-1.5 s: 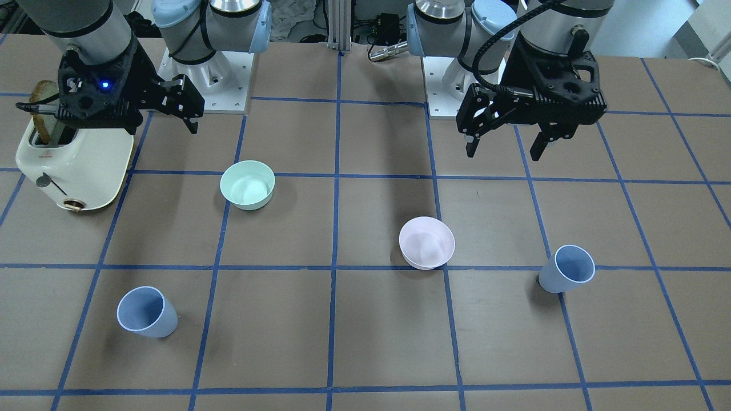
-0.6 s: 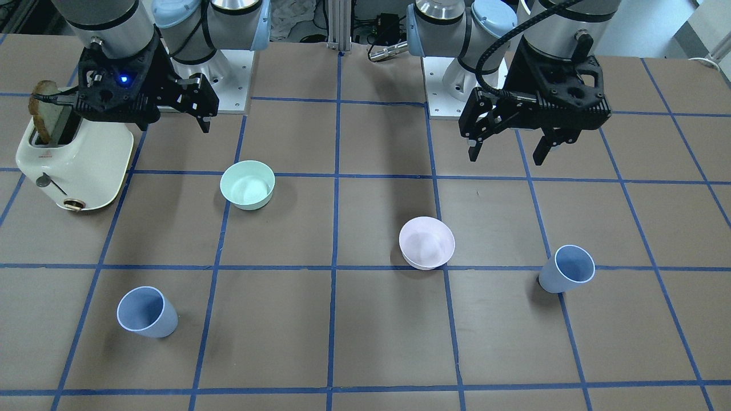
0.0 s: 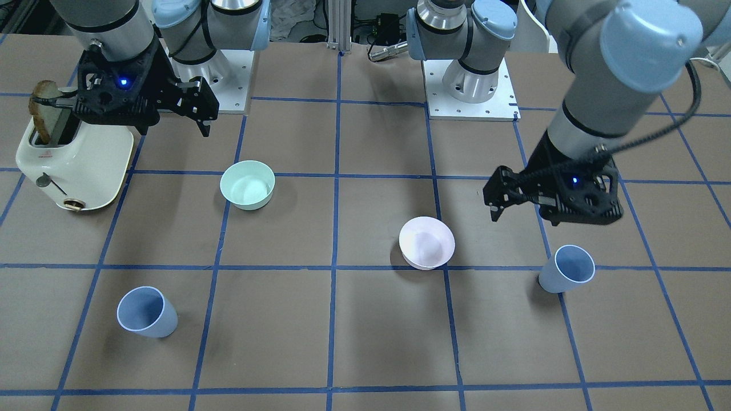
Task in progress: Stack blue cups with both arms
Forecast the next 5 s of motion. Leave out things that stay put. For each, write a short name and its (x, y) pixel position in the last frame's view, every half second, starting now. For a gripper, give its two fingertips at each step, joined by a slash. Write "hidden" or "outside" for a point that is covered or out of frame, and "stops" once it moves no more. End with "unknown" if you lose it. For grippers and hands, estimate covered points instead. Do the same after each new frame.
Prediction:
blue cup: (567, 269) (567, 269) (567, 269) (566, 269) (565, 269) (563, 269) (484, 236) (405, 203) (344, 175) (340, 165) (337, 162)
robot's left gripper: (547, 218)/(493, 214) (574, 264)/(527, 259) (567, 270)/(523, 266) (561, 270)/(524, 267) (554, 275)/(551, 275) (549, 269)/(547, 269) (479, 243)/(477, 243) (377, 199)/(375, 200) (324, 172)/(322, 173) (320, 160)/(319, 161) (323, 163)/(321, 164)
robot's right gripper: (206, 133)/(149, 132) (206, 135)/(150, 134) (206, 137)/(149, 135) (198, 143)/(141, 142) (189, 167)/(132, 164) (149, 200)/(93, 196) (133, 252)/(76, 252) (130, 285)/(76, 284) (138, 307)/(87, 306) (146, 309)/(98, 308) (136, 307)/(118, 307)

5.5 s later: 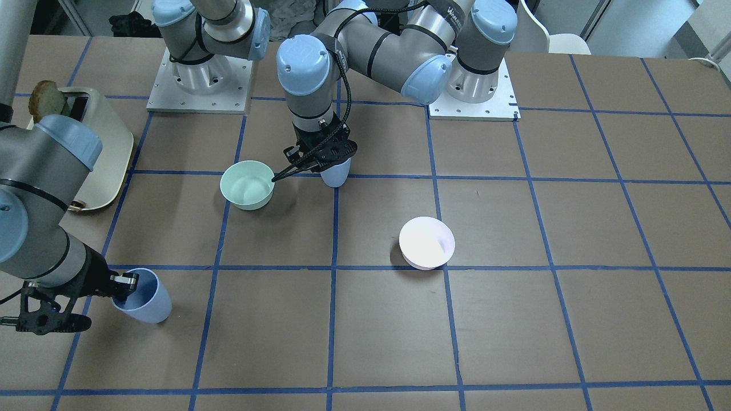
blue cup: (143, 296) (169, 252) (197, 209) (249, 183) (301, 158) (326, 146) stops
robot's left gripper: (329, 161)/(315, 168) (359, 166)/(319, 181) (451, 190)/(399, 199) (527, 196)/(471, 197) (528, 165)/(472, 165) (530, 151)/(476, 152) stops
robot's right gripper: (126, 296)/(123, 296) (133, 271)/(130, 271) (179, 209)/(176, 209) (250, 170)/(247, 170) (291, 151)/(289, 151) (309, 145)/(306, 146) (311, 142)/(308, 143) (310, 140)/(308, 140) (310, 140)/(307, 140) (320, 139)/(298, 141) (315, 146)/(268, 148)

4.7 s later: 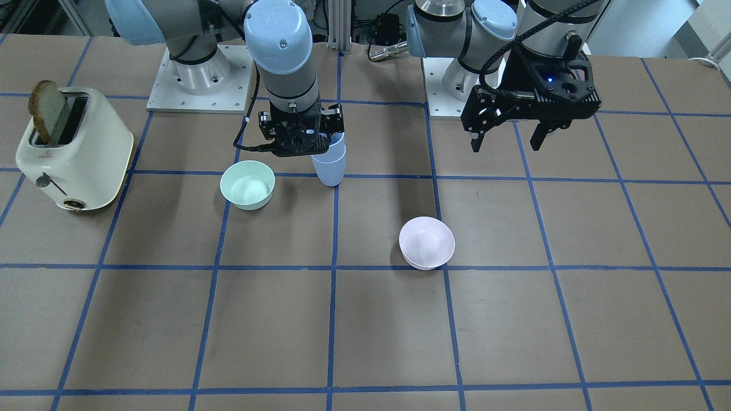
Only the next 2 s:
robot's right gripper: (326, 139)/(289, 142) (294, 153)/(243, 152) (242, 164)/(185, 158) (193, 170)/(134, 165) (193, 151)/(134, 147)

